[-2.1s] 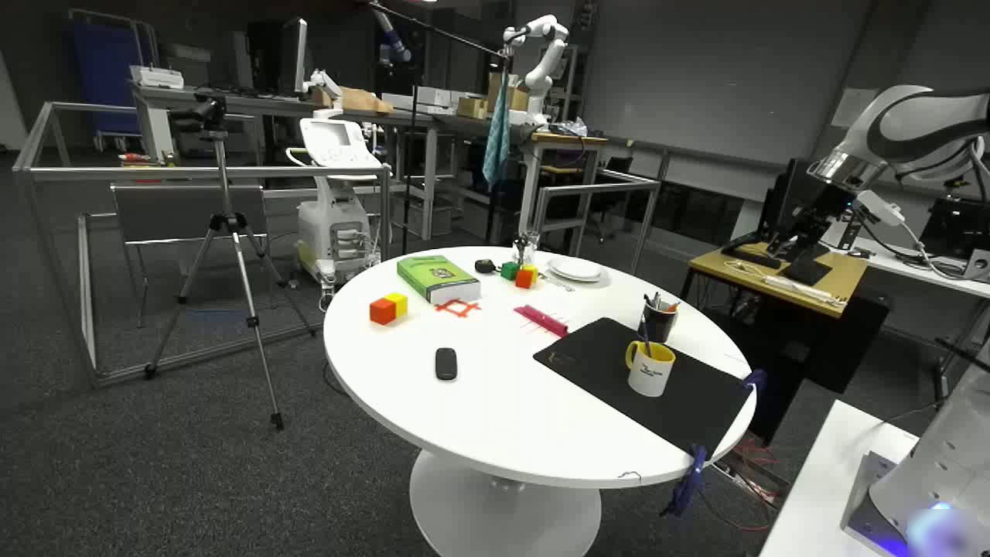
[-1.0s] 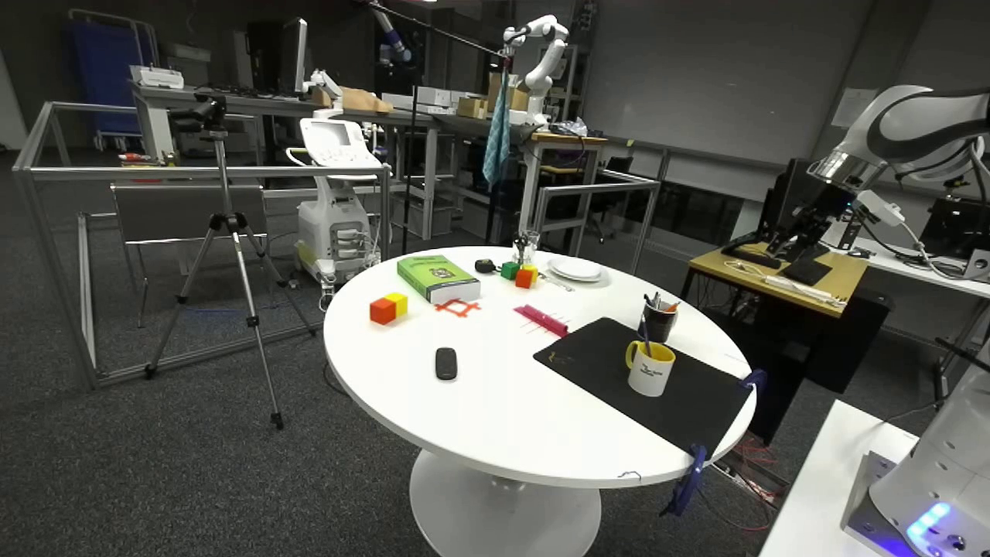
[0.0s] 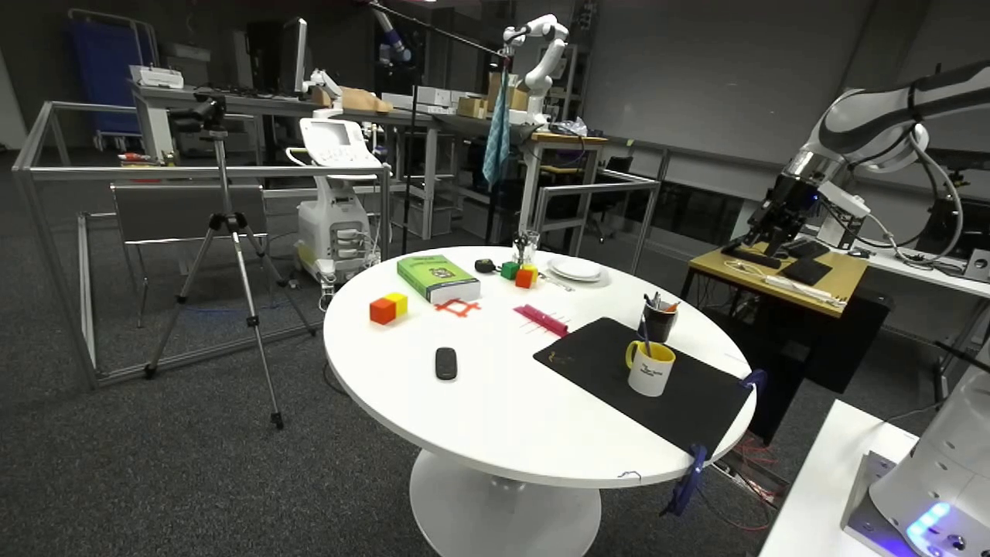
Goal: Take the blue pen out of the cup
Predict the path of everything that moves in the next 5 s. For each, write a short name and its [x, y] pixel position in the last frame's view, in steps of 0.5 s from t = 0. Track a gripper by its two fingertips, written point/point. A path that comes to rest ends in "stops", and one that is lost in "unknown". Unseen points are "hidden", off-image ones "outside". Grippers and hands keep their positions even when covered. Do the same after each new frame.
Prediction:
gripper: [767, 255]/[746, 248] [757, 260]/[738, 261] [742, 256]/[725, 258] [739, 255]/[722, 256] [722, 259]/[706, 261] [702, 261]/[686, 265] [685, 262]/[669, 267] [673, 269]/[660, 278] [664, 276]/[651, 285] [667, 280]/[655, 289] [665, 283]/[653, 293]

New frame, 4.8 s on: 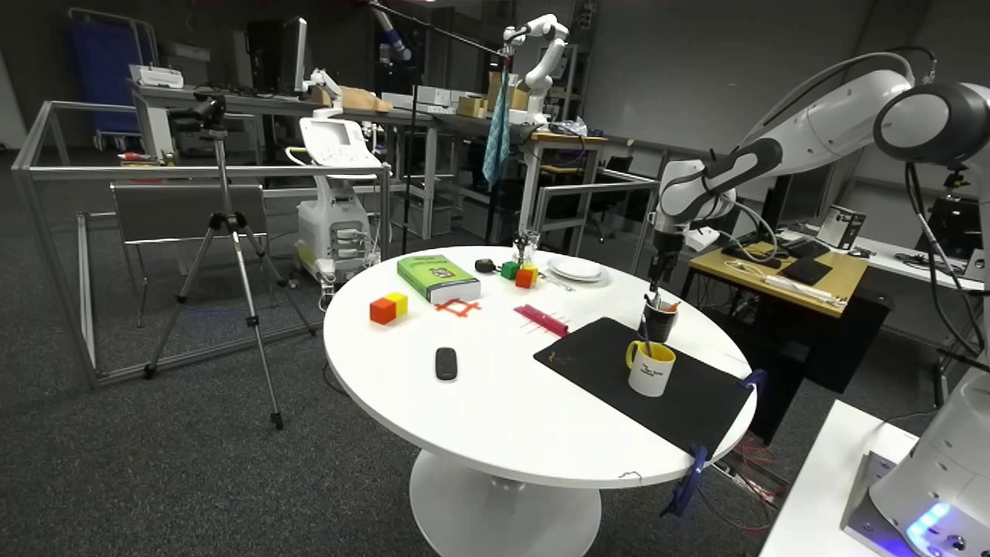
gripper: [666, 282]/[654, 291] [661, 285]/[648, 294] [653, 287]/[637, 295] [649, 288]/[632, 296] [653, 291]/[635, 300] [654, 291]/[636, 300] [650, 296]/[639, 302] [648, 298]/[645, 300] [649, 298]/[647, 299] [649, 295]/[647, 297] [649, 290]/[647, 291]

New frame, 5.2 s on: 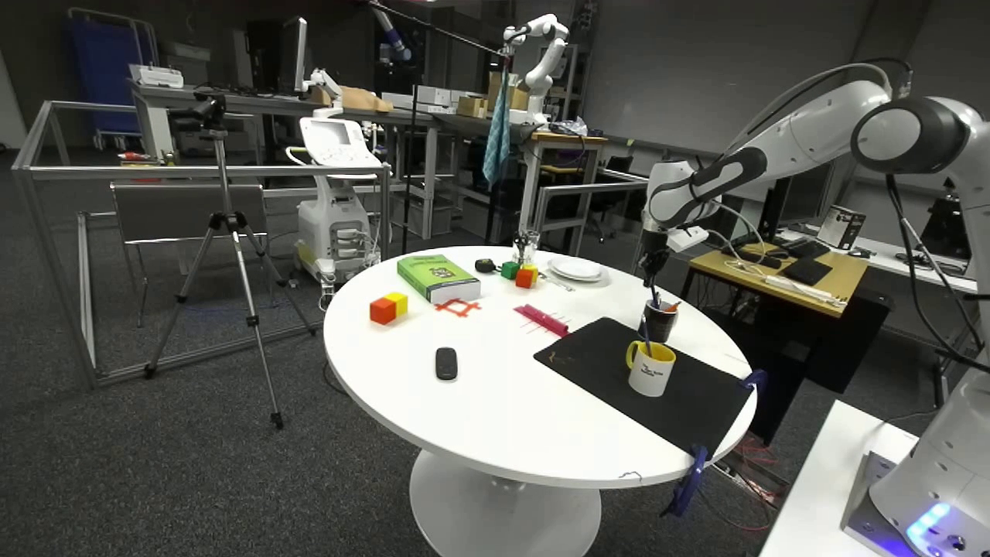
blue pen: [656, 303] [655, 293] [653, 283] [653, 278] [656, 282] [665, 297] [672, 313] [674, 324] [672, 328] [670, 333] [668, 336]
gripper: [650, 285]/[647, 286] [652, 271]/[650, 272] [652, 261]/[650, 262] [651, 256]/[649, 258] [651, 262]/[649, 264] [659, 277]/[657, 279] [664, 292]/[663, 293] [663, 304]/[661, 305] [661, 313]/[659, 314] [659, 319]/[658, 320] [658, 322]/[657, 323]

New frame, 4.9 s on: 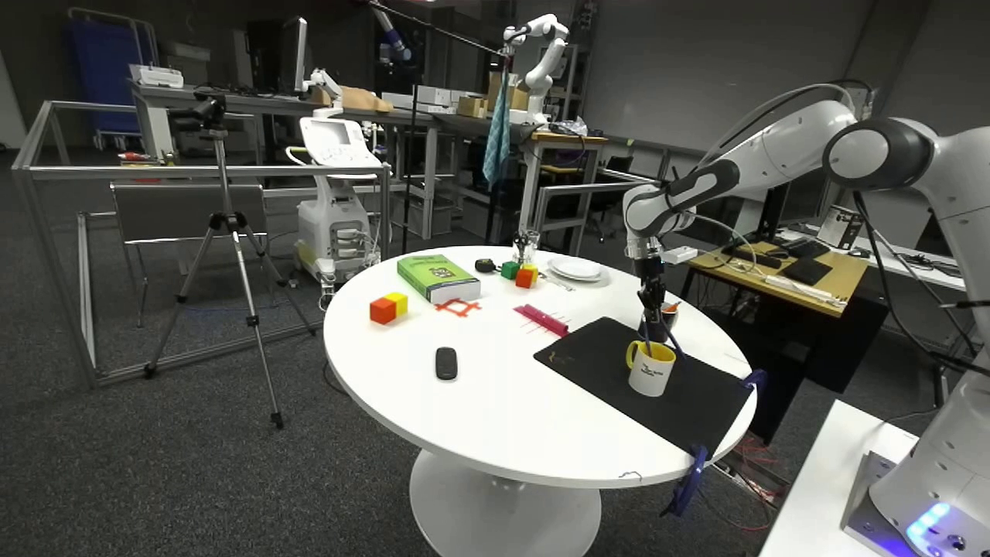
blue pen: [668, 336] [665, 340] [664, 343] [667, 348] [670, 355] stops
gripper: [658, 321]/[657, 322] [654, 326]/[652, 327] [651, 331]/[650, 332] [654, 333]/[651, 334] [656, 327]/[647, 333] [655, 322]/[644, 329] [654, 317]/[643, 324] [650, 306]/[639, 313] [646, 296]/[634, 304] [646, 285]/[634, 294] [654, 277]/[642, 286]

